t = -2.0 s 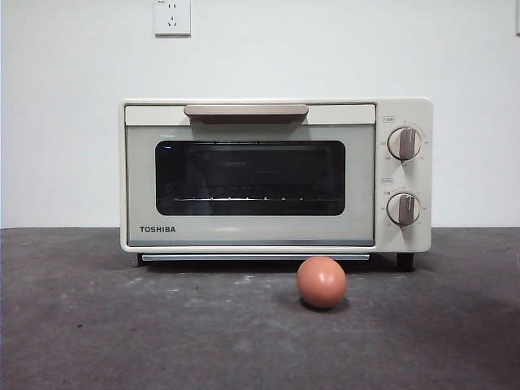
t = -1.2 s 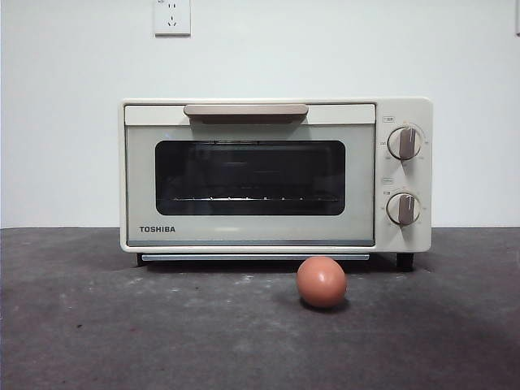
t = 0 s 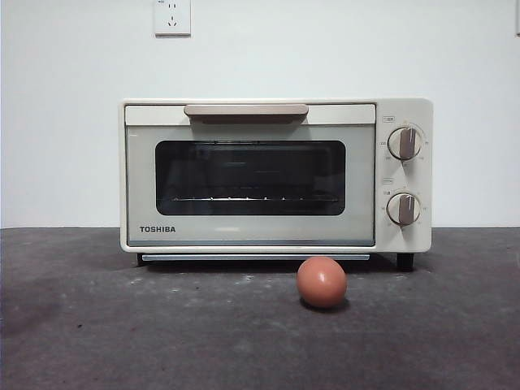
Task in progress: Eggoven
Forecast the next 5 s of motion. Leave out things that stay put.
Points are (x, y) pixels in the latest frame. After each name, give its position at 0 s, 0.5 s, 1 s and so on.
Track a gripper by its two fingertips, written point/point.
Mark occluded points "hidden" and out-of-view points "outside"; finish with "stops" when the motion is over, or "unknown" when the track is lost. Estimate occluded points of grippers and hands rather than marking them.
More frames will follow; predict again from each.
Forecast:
brown egg: (322, 282) (322, 282) (322, 282) (323, 282) (327, 283) (349, 180) (412, 46) (477, 1) hidden hidden hidden
oven door with glass window: (250, 175) (250, 175) (250, 175) (250, 175) (250, 175) (250, 175) (250, 175) (250, 175) (250, 175) (250, 175) (247, 188)
left gripper: outside outside outside outside outside (76, 38)/(70, 46) (133, 45)/(128, 52) (205, 73)/(201, 79) (225, 96)/(221, 101) (244, 101)/(240, 106) (281, 119)/(277, 125)
right gripper: outside (464, 46)/(510, 107) (334, 183)/(393, 209) (288, 263)/(345, 274) (295, 288)/(346, 291) (315, 191)/(366, 196) (372, 48)/(422, 66) (442, 0)/(483, 13) outside outside outside

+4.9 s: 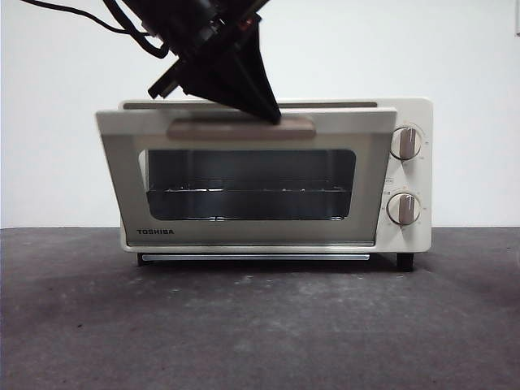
brown egg: hidden (475, 2) (342, 80) (317, 161) (313, 189) (316, 191) stops
oven door with glass window: (248, 178) (244, 261) (244, 263) (244, 263) (244, 263) (244, 263) (244, 263) (244, 263) (244, 263) (244, 263) (244, 252)
left gripper: (280, 117)/(276, 124) (286, 130)/(281, 138) outside (18, 0)/(12, 2) outside outside outside outside (57, 116)/(50, 124) (87, 248)/(82, 255) (106, 277)/(100, 284)
right gripper: outside (436, 2)/(480, 15) (309, 87)/(357, 99) (289, 168)/(333, 173) (286, 197)/(328, 200) (291, 200)/(332, 203) (294, 179)/(336, 187) (298, 97)/(344, 113) (300, 54)/(349, 75) outside outside

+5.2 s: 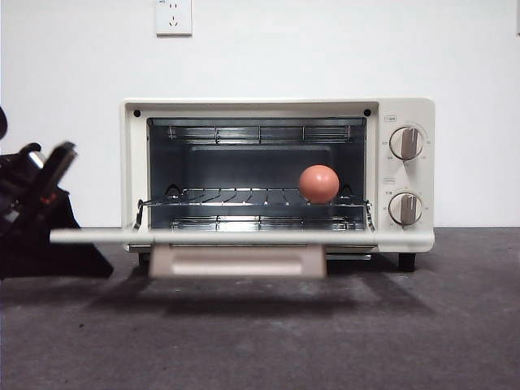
oven door with glass window: (245, 243) (249, 186) (250, 175) stops
left gripper: (113, 269)/(108, 277) (127, 188)/(126, 194) (145, 118)/(143, 124) (126, 68)/(123, 74) (67, 50)/(63, 58) outside outside outside outside outside outside
right gripper: outside outside outside outside outside (434, 18)/(441, 23) (439, 27)/(446, 33) (439, 19)/(445, 25) stops

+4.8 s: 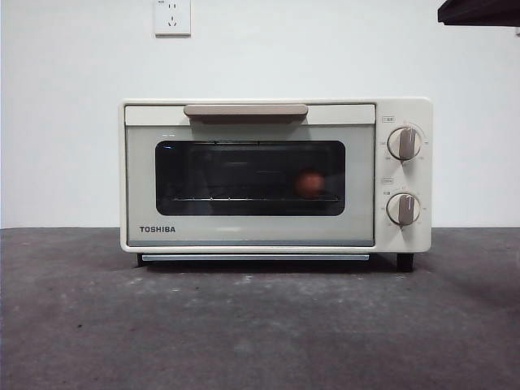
right gripper: (439, 17)/(445, 23) (439, 17)/(445, 23) (439, 17)/(445, 23) (499, 22)/(505, 27) outside outside outside outside outside outside outside

